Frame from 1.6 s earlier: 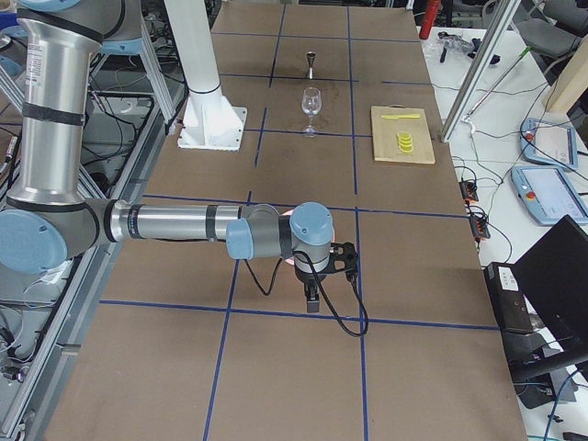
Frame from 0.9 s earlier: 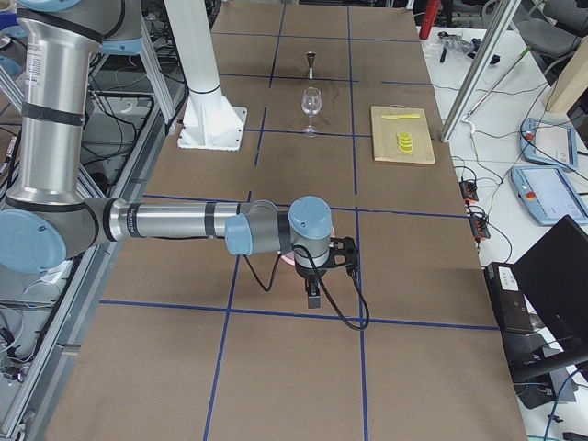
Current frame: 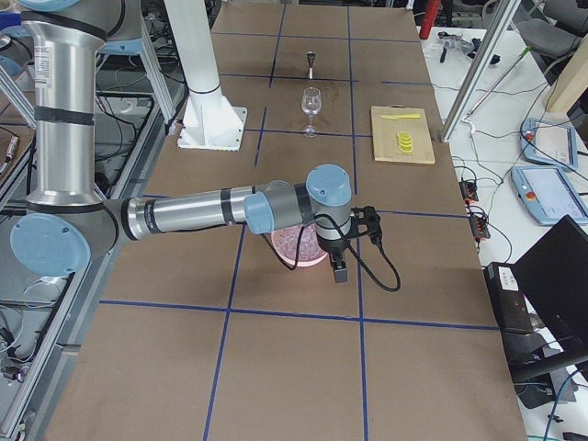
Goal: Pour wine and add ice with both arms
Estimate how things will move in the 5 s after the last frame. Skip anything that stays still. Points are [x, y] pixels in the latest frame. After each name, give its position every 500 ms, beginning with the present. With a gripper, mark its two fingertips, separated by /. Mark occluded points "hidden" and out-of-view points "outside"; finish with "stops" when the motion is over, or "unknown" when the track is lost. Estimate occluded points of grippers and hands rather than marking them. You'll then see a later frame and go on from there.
robot's left gripper: outside outside outside outside [342, 12]/[334, 19] [334, 26]/[328, 34] [322, 40]/[318, 49] [315, 47]/[312, 56] [314, 51]/[311, 60] [312, 58]/[310, 67] [311, 64]/[309, 73]
robot's right gripper: [333, 248]/[340, 278] [342, 243]/[351, 272] [344, 242]/[353, 270] [346, 242]/[356, 270] [344, 243]/[354, 271] [342, 245]/[352, 274] [340, 247]/[350, 276] stops

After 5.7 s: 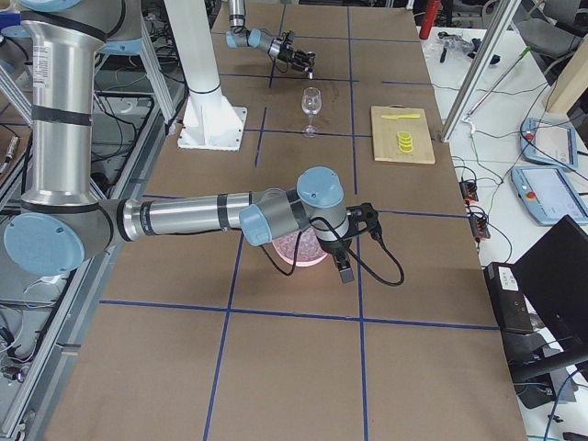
steel jigger: [311, 65] [311, 65] [311, 65] [311, 65] [311, 62] [311, 60] [312, 62] [314, 69] [316, 72] [318, 76] [319, 76]
robot's left gripper: [312, 68]/[310, 74] [312, 69]/[311, 74] [312, 69]/[311, 73] [312, 70]/[312, 72] [312, 69]/[312, 71] [313, 65]/[312, 67] [314, 67]/[313, 69] [317, 75]/[315, 78] [318, 82]/[316, 86] [322, 82]/[320, 86] [323, 83]/[321, 87]

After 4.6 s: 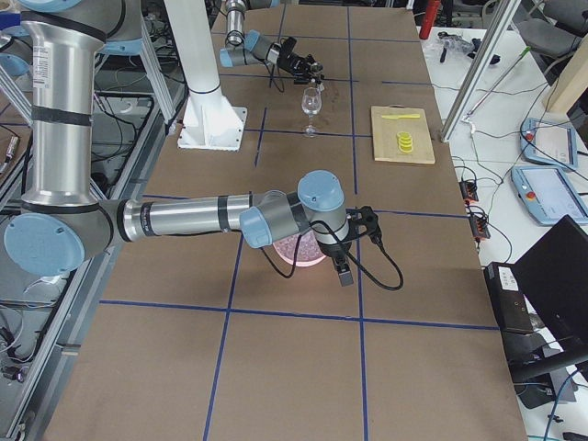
steel jigger: [318, 76] [319, 76] [320, 75] [321, 74] [321, 72] [322, 70] [322, 70] [322, 69] [320, 65] [318, 58] [315, 51]
robot's left gripper: [322, 82]/[320, 86] [323, 83]/[321, 87] [325, 79]/[323, 84] [326, 76]/[324, 81] [326, 74]/[324, 79] [326, 73]/[325, 78] [327, 72]/[325, 77] [327, 72]/[325, 76] [327, 64]/[326, 69] [328, 58]/[326, 63] [322, 56]/[320, 61]

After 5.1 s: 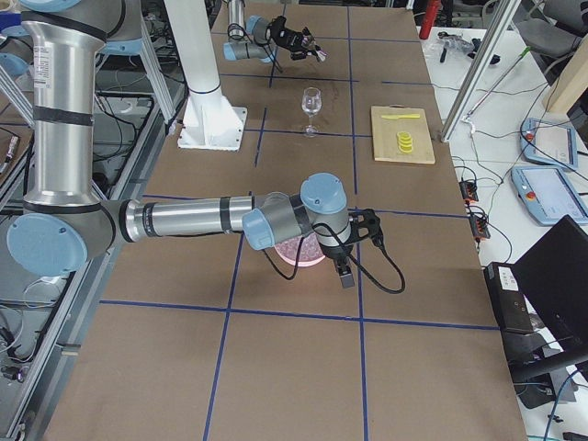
steel jigger: [314, 49] [307, 38] [306, 41] [306, 46] [307, 52] [307, 57] [307, 60] [307, 62] stops
robot's left gripper: [319, 53]/[317, 58] [311, 43]/[307, 46] [310, 48]/[307, 50] [309, 53]/[307, 55] [309, 61]/[307, 63] [309, 64]/[307, 66] [309, 66]/[307, 68] [309, 68]/[307, 70] stops

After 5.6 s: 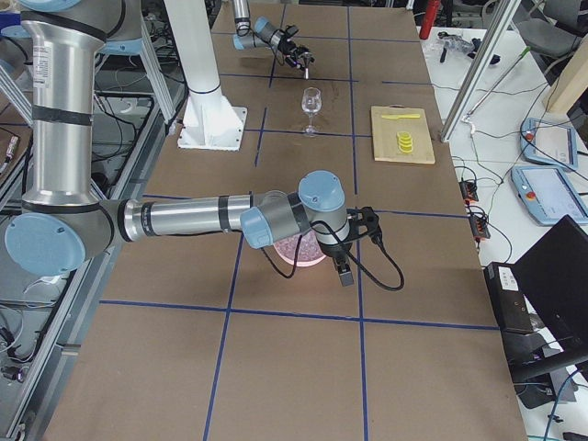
robot's left gripper: [312, 65]/[303, 73] [316, 56]/[309, 64] [321, 48]/[314, 57] [338, 41]/[329, 50] [355, 23]/[347, 33] [359, 0]/[353, 12] outside/[342, 5] [327, 1]/[326, 8] outside/[322, 1] stops
robot's right gripper: [338, 252]/[347, 281] [338, 252]/[347, 281] [338, 251]/[348, 281] [338, 251]/[348, 280] [339, 251]/[348, 280] [339, 251]/[348, 280] [338, 253]/[347, 282] [338, 253]/[347, 282] [339, 231]/[345, 259] [327, 213]/[330, 238] [307, 216]/[314, 239]

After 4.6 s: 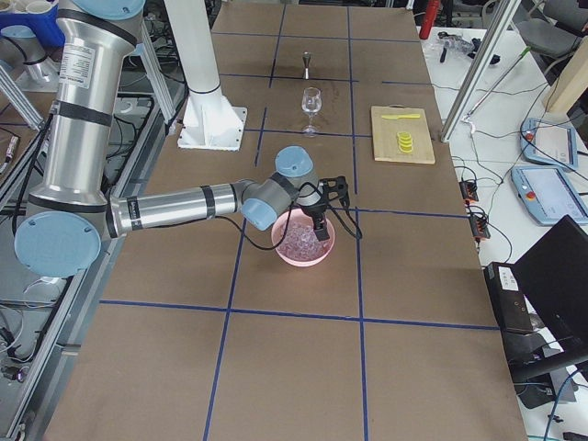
clear ice cube: [309, 240] [309, 240] [309, 240] [309, 240] [311, 233] [317, 212] [319, 179] [318, 139] [317, 100] [314, 89] [311, 89]
robot's right gripper: [324, 213]/[327, 238] [305, 217]/[313, 239] [300, 224]/[314, 240] [300, 231]/[312, 244] [303, 236]/[307, 240] [307, 219]/[311, 224] [326, 166]/[330, 170] [329, 116]/[332, 120] [317, 89]/[318, 93] [314, 84]/[315, 87] [310, 87]/[310, 90]

